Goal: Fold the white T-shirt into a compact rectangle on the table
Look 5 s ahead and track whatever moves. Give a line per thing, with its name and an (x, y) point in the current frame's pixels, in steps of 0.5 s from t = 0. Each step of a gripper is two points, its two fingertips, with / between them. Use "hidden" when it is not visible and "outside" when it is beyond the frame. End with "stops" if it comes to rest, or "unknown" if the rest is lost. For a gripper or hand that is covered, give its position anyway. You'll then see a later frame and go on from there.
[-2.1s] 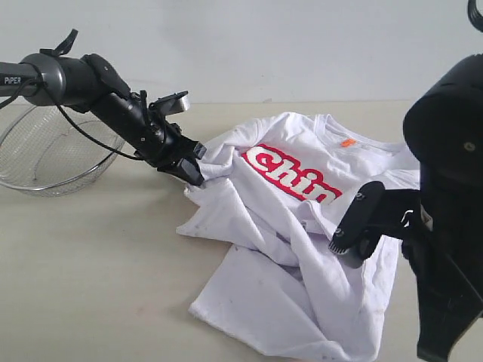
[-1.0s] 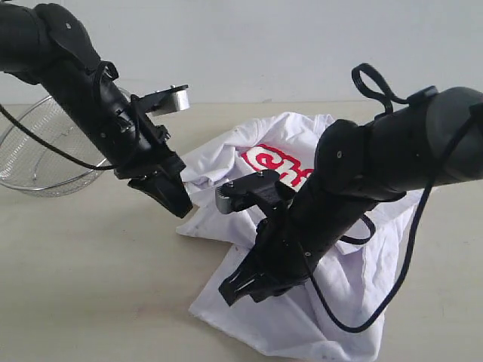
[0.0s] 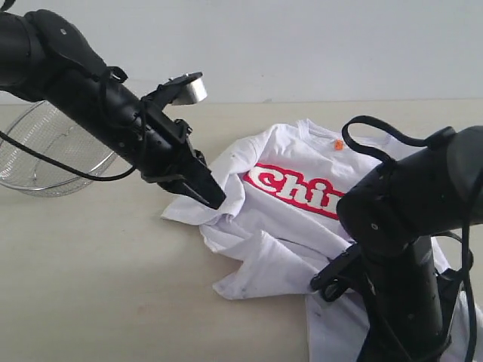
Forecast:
white T-shirt: (336, 241) (336, 241) (336, 241) (328, 238) (319, 233) (313, 230) stops
robot's left gripper: (222, 203)/(224, 204) (248, 223)/(250, 224) (250, 219)/(252, 219) (248, 210)/(249, 210) (221, 189)/(222, 189) (201, 132)/(203, 132) (191, 116)/(193, 116) (167, 235)/(169, 236) (163, 244)/(193, 257) (197, 247)/(222, 252) (230, 245)/(244, 247)
robot's right gripper: outside outside outside outside outside outside (364, 191)/(365, 191) (314, 193)/(315, 192) (313, 213)/(314, 212) stops

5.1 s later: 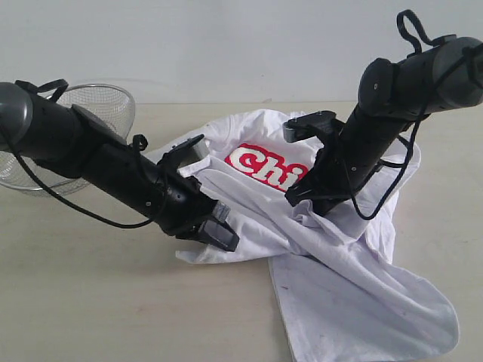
white T-shirt: (315, 230) (309, 230) (294, 231) (268, 234) (269, 234) (270, 235) (271, 236) (272, 237) (275, 256) (290, 259) (298, 260)
robot's left gripper: (235, 246)/(240, 246) (245, 236)/(246, 235) (182, 207)/(184, 206) (102, 251)/(105, 251) (112, 239)/(114, 238) (113, 233)/(115, 233) (92, 242)/(119, 237) (87, 215)/(114, 207) (143, 179)/(164, 171) (187, 190)/(208, 185) (209, 167)/(212, 166)
robot's right gripper: (313, 211)/(314, 211) (335, 210)/(335, 210) (338, 205)/(339, 205) (342, 168)/(342, 168) (275, 157)/(275, 157) (301, 295)/(301, 295) (309, 315)/(310, 314) (326, 337)/(327, 336) outside (464, 338)/(465, 337) (438, 200)/(439, 200)

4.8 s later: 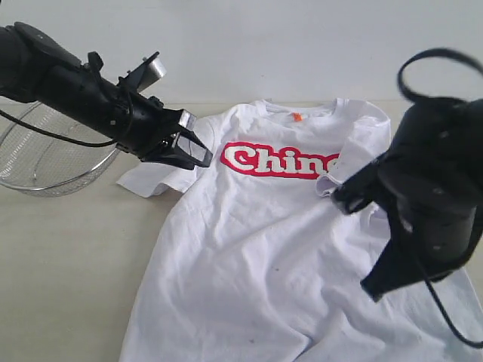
robot's left gripper: (197, 165)/(213, 162) (225, 172)/(227, 172) (221, 204)/(223, 204) (223, 202)/(225, 202) (222, 205)/(224, 205) (222, 206)/(224, 206) (221, 207)/(223, 207) (221, 208)/(223, 208) (221, 208)/(223, 208) (210, 165)/(212, 165) (209, 186)/(211, 187)
robot's right gripper: (433, 267)/(434, 267) (419, 133)/(420, 133) (379, 135)/(379, 135) (398, 152)/(399, 152) (329, 126)/(329, 126) (294, 115)/(295, 115) (346, 131)/(346, 131) (315, 144)/(316, 144) (328, 150)/(329, 150) (356, 172)/(356, 172) (376, 186)/(377, 186)

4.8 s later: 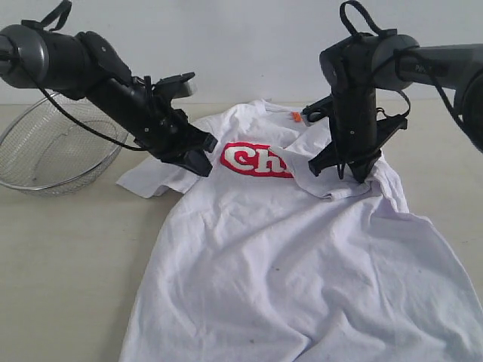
white T-shirt: (298, 260) (309, 260) (309, 260) (309, 260) (310, 260) (317, 261) stops
wire mesh basket: (63, 141) (63, 141) (63, 141) (61, 141) (54, 140) (54, 140) (54, 140) (53, 140) (51, 141) (52, 146) (57, 152)
robot's left gripper: (210, 172)/(211, 173) (209, 178)/(211, 178) (174, 136)/(176, 136) (148, 140)/(150, 140) (168, 144)/(170, 144) (168, 181)/(188, 179) (150, 190)/(177, 186) (134, 185)/(164, 182) (137, 178)/(169, 174) (180, 181)/(186, 179) (172, 155)/(174, 155)
robot's right gripper: (362, 181)/(363, 181) (383, 186)/(383, 185) (292, 197)/(292, 197) (293, 210)/(294, 210) (319, 235)/(319, 235) (339, 234)/(340, 233) (344, 233)/(345, 233) stops

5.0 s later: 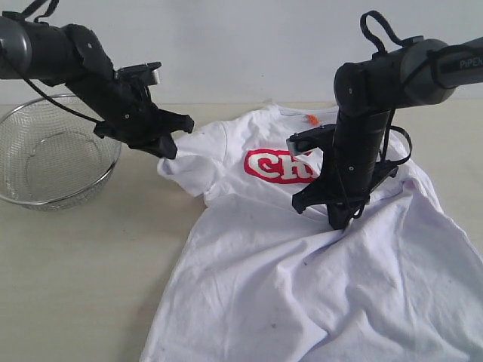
robot's left gripper: (172, 155)/(174, 155) (208, 138)/(210, 138) (268, 142)/(271, 143) (276, 163)/(287, 170) (280, 127)/(324, 138) (262, 134)/(275, 140) (224, 132)/(226, 133) (177, 124)/(179, 125) (173, 113)/(175, 114) (176, 113)/(178, 113) (180, 114)/(182, 115)
robot's right gripper: (344, 233)/(344, 233) (344, 233)/(344, 232) (343, 232)/(344, 232) (343, 231)/(344, 231) (342, 147)/(343, 147) (308, 137)/(309, 136) (238, 146)/(239, 145) (239, 139)/(240, 139) (241, 174)/(241, 174) (324, 153)/(325, 153) (268, 116)/(268, 116)

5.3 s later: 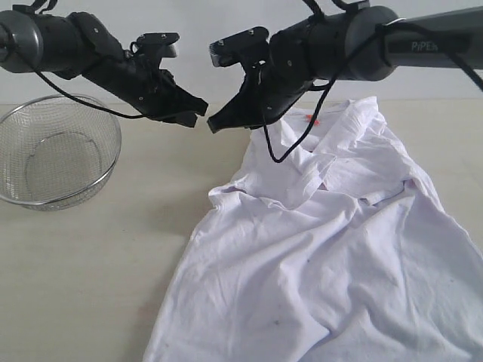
white T-shirt: (325, 264) (325, 264) (325, 264) (325, 264) (325, 264) (322, 263) (309, 259) (297, 256) (292, 254) (287, 253) (285, 253)
wire mesh basket: (57, 152) (57, 152) (57, 152) (57, 152) (57, 152) (57, 152) (57, 152) (57, 152) (50, 153) (43, 154) (40, 155)
robot's left gripper: (194, 121)/(196, 121) (195, 126)/(197, 127) (196, 129)/(198, 129) (241, 151)/(243, 152) (260, 154)/(262, 155) (262, 162)/(264, 163) (250, 163)/(251, 163) (213, 157)/(214, 157) (184, 150)/(186, 150) (194, 113)/(196, 113) (235, 137)/(236, 138)
robot's right gripper: (247, 121)/(247, 121) (267, 110)/(267, 109) (324, 121)/(324, 121) (359, 104)/(360, 104) (375, 154)/(376, 154) (369, 154)/(370, 154) (369, 155)/(370, 155) (345, 152)/(346, 152) (328, 164)/(329, 164) (324, 136)/(325, 136) (323, 135)/(324, 135)

